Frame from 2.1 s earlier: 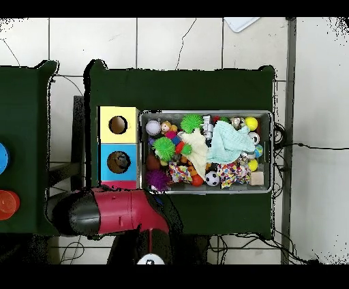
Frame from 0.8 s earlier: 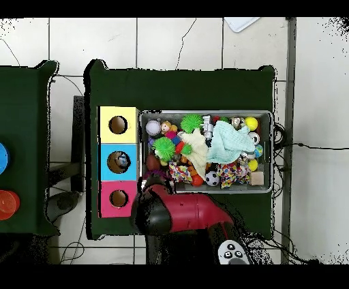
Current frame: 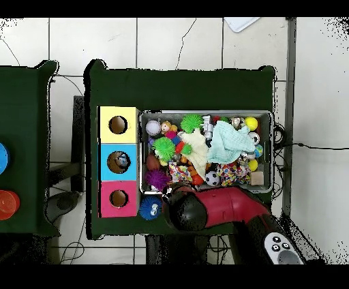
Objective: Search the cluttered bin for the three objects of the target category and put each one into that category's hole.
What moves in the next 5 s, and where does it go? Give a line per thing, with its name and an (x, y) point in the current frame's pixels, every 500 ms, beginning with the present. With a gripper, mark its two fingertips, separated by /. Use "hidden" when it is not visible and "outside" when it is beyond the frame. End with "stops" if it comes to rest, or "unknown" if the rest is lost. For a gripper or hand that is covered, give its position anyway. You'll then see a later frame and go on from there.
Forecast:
gripper: (175, 185)/(186, 183) (179, 174)/(190, 171) (181, 161)/(191, 157) (189, 148)/(199, 142) (198, 133)/(208, 126) (204, 120)/(213, 112) (209, 111)/(218, 103) (222, 113)/(230, 105) (227, 118)/(235, 110) (224, 129)/(231, 122) (223, 134)/(223, 134)

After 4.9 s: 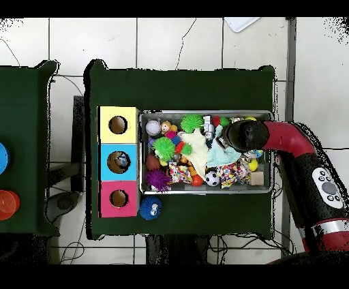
light blue cloth: (226, 147) (225, 149) (220, 157) (203, 168) (183, 181) (177, 185) stops
gripper: (222, 134)/(224, 133) (225, 134)/(225, 134) (222, 146)/(222, 146) (191, 174)/(191, 174) (165, 191)/(165, 191) (153, 194)/(162, 189) (159, 187)/(168, 181) (192, 176)/(202, 172) (222, 167)/(232, 163) (227, 157)/(236, 153) (219, 152)/(227, 147)

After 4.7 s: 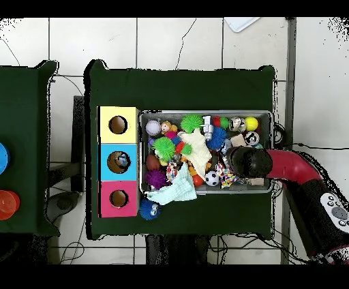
crumpled clear plastic bottle: (229, 147) (231, 142) (233, 139) (234, 139) (236, 140) hidden hidden hidden (237, 146) stops
gripper: (223, 155)/(232, 150) (218, 152)/(226, 147) (220, 149)/(220, 149) (219, 147)/(219, 147) (214, 145)/(218, 142) (214, 143)/(223, 137) (216, 144)/(225, 138) (218, 136)/(226, 130) (221, 127)/(230, 122) (225, 120)/(234, 113) (230, 121)/(239, 115)

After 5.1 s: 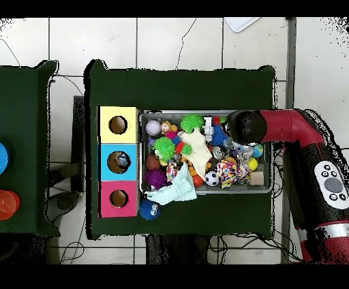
crumpled clear plastic bottle: (237, 146) (240, 152) (242, 162) (242, 166) (242, 166) (242, 168) (242, 171) (252, 179) (254, 180) (255, 180) hidden
gripper: (231, 123)/(240, 117) (234, 132)/(242, 126) (238, 143)/(246, 137) (240, 146)/(249, 140) (241, 147)/(249, 141) (240, 150)/(249, 144) (245, 160)/(253, 153) (254, 162)/(254, 162) (256, 168)/(256, 168) (258, 172)/(259, 171) (257, 184)/(266, 178)

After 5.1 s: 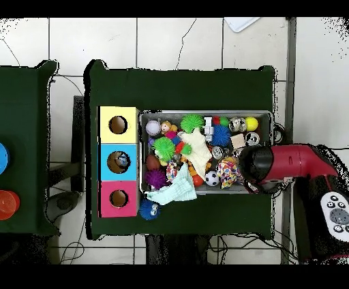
crumpled clear plastic bottle: hidden (255, 179) (255, 179) (255, 179) (255, 179) (252, 176) (244, 172) (236, 168) (230, 167) (227, 166) (225, 166)
crushed silver can: (243, 156) (244, 156) (244, 156) (244, 156) (244, 156) (242, 155) (239, 152) (234, 150) (231, 148) stops
gripper: (259, 188)/(268, 182) (264, 194)/(273, 189) (264, 191)/(273, 187) (264, 191)/(273, 187) (264, 191)/(273, 187) (254, 183)/(263, 179) (237, 173)/(245, 167) (230, 169)/(239, 163) (227, 167)/(235, 161) (229, 165)/(234, 161) (230, 166)/(234, 161)

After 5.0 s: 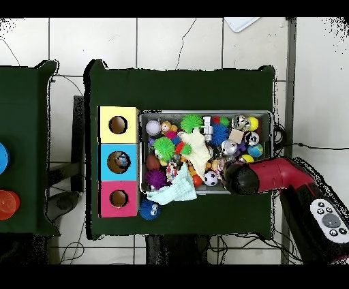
gripper: (230, 166)/(235, 161) (231, 167)/(236, 163) (233, 171)/(237, 167) (225, 168)/(226, 167) (209, 172)/(209, 172) (178, 189)/(178, 189) (200, 187)/(200, 187) (210, 196)/(219, 191) stops

